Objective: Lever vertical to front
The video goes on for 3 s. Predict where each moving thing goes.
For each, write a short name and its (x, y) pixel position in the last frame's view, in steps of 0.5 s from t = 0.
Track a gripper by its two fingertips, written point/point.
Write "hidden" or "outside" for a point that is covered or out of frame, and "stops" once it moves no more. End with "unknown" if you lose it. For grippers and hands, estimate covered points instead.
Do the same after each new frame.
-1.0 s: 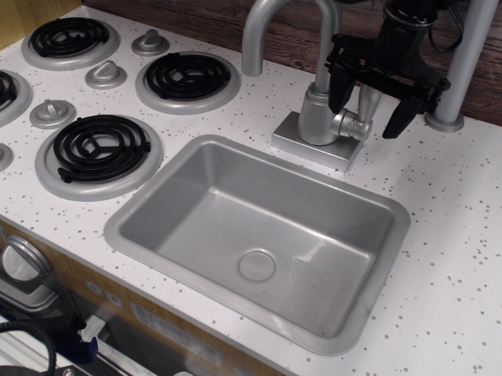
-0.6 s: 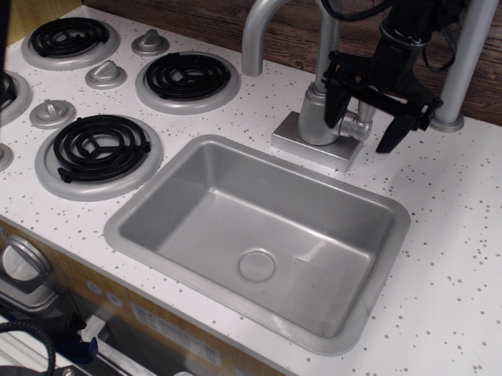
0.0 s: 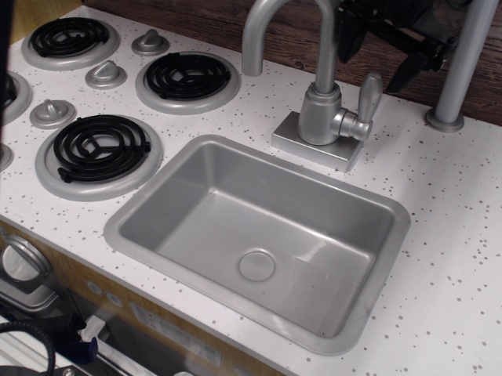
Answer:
silver faucet lever: (366, 107) (366, 107) (366, 108) (363, 112) (356, 127) (352, 141) (350, 146)
black robot gripper: (344, 62)/(391, 92) (366, 68)/(412, 96) (356, 86)/(394, 110) (348, 104)/(373, 120) (333, 129)/(358, 142) (327, 154)/(352, 165) (311, 157)/(351, 175)

